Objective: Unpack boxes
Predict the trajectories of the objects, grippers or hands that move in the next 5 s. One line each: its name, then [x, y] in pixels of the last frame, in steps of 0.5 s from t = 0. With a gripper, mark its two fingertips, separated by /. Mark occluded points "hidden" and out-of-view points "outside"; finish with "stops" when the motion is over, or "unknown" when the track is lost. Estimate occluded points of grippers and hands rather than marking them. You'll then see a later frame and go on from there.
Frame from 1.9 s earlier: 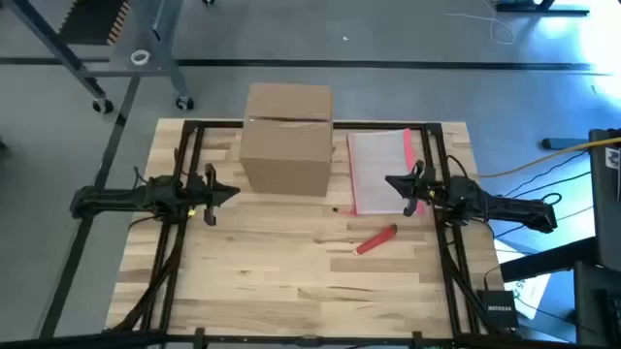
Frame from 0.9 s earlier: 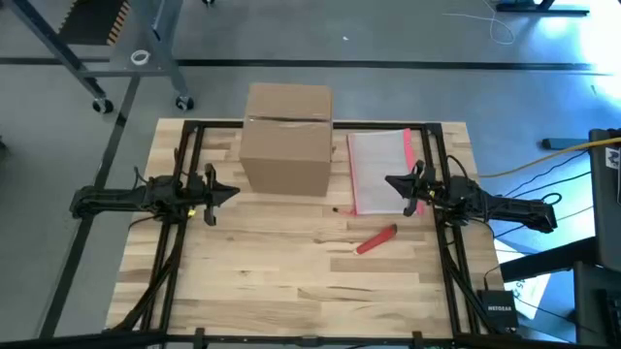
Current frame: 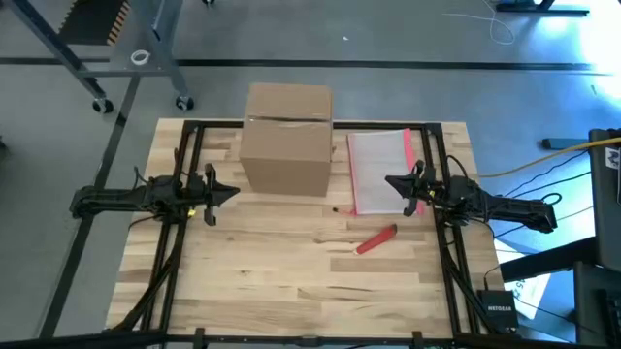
red box cutter: [376, 239] [376, 239] [376, 239] [376, 239] [376, 239] [376, 239] [376, 239] [375, 240] [371, 239] [357, 235] [352, 233]
robot's left gripper: [240, 191]/[240, 191] [240, 191]/[240, 191] [240, 191]/[240, 191] [240, 190]/[240, 191] [234, 184]/[234, 184] [241, 181]/[241, 181] [246, 181]/[246, 181] [246, 181]/[246, 182] [249, 183]/[249, 184] [257, 190]/[257, 190] [265, 218]/[265, 218]
robot's right gripper: [386, 178]/[386, 178] [386, 178]/[386, 178] [385, 180]/[385, 180] [385, 185]/[385, 185] [385, 184]/[385, 184] [381, 206]/[379, 197] [380, 242]/[376, 230] [379, 245]/[375, 233] [366, 245]/[365, 239] [341, 231]/[341, 231] [347, 240]/[346, 232]

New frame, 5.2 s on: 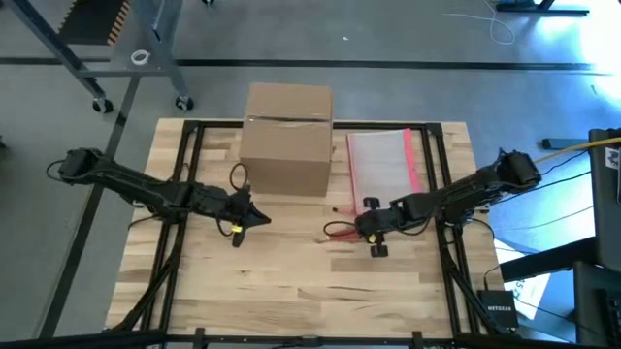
red box cutter: [352, 234] [337, 230] [324, 238] [324, 240] [326, 238] [328, 241] [328, 245] stops
robot's left gripper: [271, 223]/[271, 223] [289, 231]/[289, 231] [311, 232]/[311, 232] [311, 229]/[309, 239] [316, 230]/[314, 241] [316, 238]/[315, 243] [315, 241]/[315, 241] [316, 241]/[316, 241] [317, 241]/[317, 241] [317, 243]/[317, 244] [320, 240]/[319, 247]
robot's right gripper: [359, 236]/[359, 229] [346, 237]/[346, 236] [332, 239]/[332, 235] [328, 251]/[331, 237] [332, 259]/[335, 245] [335, 254]/[338, 241] [335, 251]/[338, 238] [333, 245]/[338, 228] [332, 253]/[335, 237] stops

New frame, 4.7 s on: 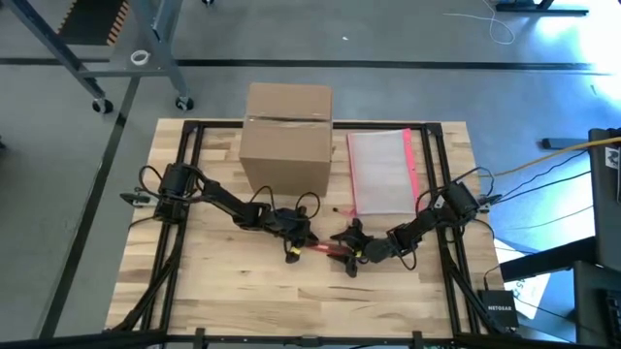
cardboard box: [286, 140] [286, 140] [286, 140] [286, 141] [286, 142] [285, 142] [285, 158] [285, 170] [284, 170] [282, 170] [278, 171]
red box cutter: [328, 248] [326, 248] [325, 250] [332, 227] [339, 203] [345, 179] [350, 178] [353, 177] [354, 176] [355, 169] [347, 170]
robot's left gripper: [318, 242]/[317, 246] [319, 240]/[318, 248] [319, 240]/[318, 248] [319, 242]/[317, 250] [295, 171]/[297, 179] [285, 154]/[288, 162] [268, 158]/[269, 167] [274, 190]/[274, 199] [282, 192]/[282, 201] stops
robot's right gripper: [328, 253]/[331, 237] [326, 256]/[329, 239] [329, 253]/[330, 245] [327, 252]/[328, 245] [336, 227]/[337, 219] [349, 185]/[352, 177] [366, 165]/[370, 157] [354, 182]/[357, 175] [355, 180]/[359, 173] [355, 175]/[360, 168] [350, 176]/[355, 169]

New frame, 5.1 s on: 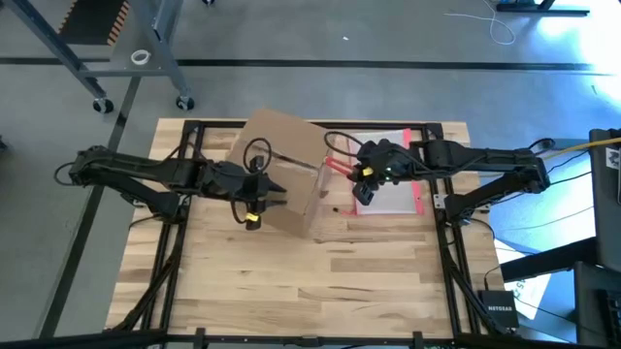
red box cutter: [345, 170] [343, 174] [353, 220] [347, 247] [339, 252] [336, 255] [334, 258] stops
robot's right gripper: [348, 178]/[352, 172] [348, 182]/[351, 175] [362, 222]/[363, 213] [349, 252]/[349, 244] [336, 257]/[336, 247] [347, 259]/[347, 244] [342, 261]/[345, 247] [342, 277]/[344, 262] [339, 270]/[343, 256] [340, 270]/[342, 259] [337, 276]/[338, 269]

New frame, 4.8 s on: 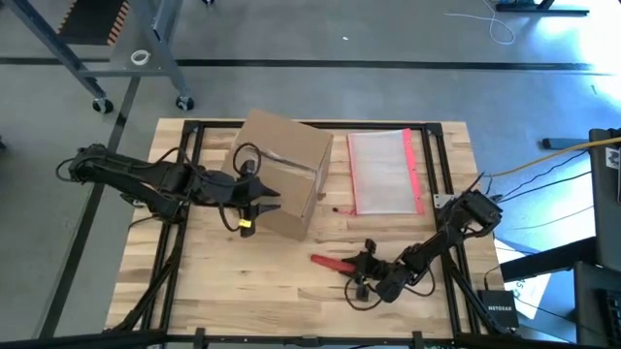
red box cutter: [334, 264] [329, 261] [325, 258] [320, 255] [323, 254] [326, 253] [326, 254] [325, 257] [325, 256] [326, 251] [341, 214]
robot's left gripper: [280, 195]/[281, 205] [280, 197]/[280, 207] [279, 201]/[279, 211] [278, 205]/[278, 215] [277, 207]/[277, 217] [277, 207]/[277, 217] [277, 207]/[278, 217] [277, 207]/[278, 216] [277, 207]/[278, 217] [278, 207]/[279, 216] [280, 191]/[281, 201]
robot's right gripper: [341, 271]/[342, 262] [333, 279]/[336, 275] [327, 259]/[334, 259] [336, 267]/[340, 254] [336, 251]/[338, 229] [335, 260]/[332, 237] [332, 264]/[328, 242] [328, 262]/[326, 249] [327, 258]/[325, 250] [327, 253]/[326, 245] [343, 239]/[342, 229]

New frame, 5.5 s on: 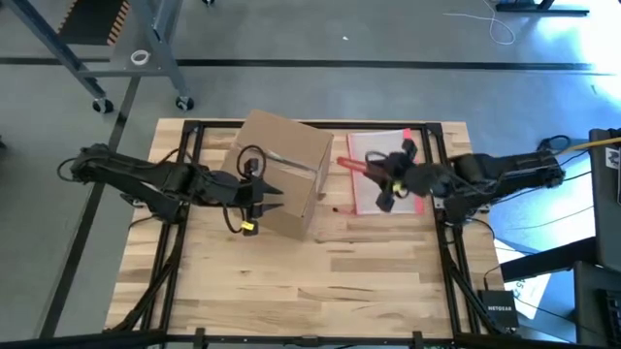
cardboard box: [278, 174] [277, 174] [277, 174] [275, 171] [274, 168] [273, 166] [274, 166] [281, 170] [302, 187] stops
red box cutter: [360, 168] [350, 165] [348, 168] [346, 173] [345, 178] [344, 199] [345, 236] [336, 240] [344, 226] [350, 195] [347, 177]
robot's left gripper: [283, 194]/[283, 204] [289, 197]/[289, 207] [291, 199]/[290, 209] [299, 202]/[300, 212] [301, 191]/[303, 201] [282, 185]/[284, 195] [223, 161]/[229, 168] [234, 181]/[239, 188] [241, 163]/[247, 171] [232, 142]/[238, 149] [244, 185]/[247, 193]
robot's right gripper: [365, 172]/[369, 163] [352, 170]/[356, 162] [352, 173]/[355, 165] [349, 175]/[353, 166] [346, 190]/[347, 181] [358, 198]/[359, 189] [350, 241]/[350, 233] [341, 244]/[340, 236] [352, 248]/[351, 238] [350, 197]/[353, 188] [350, 171]/[355, 162]

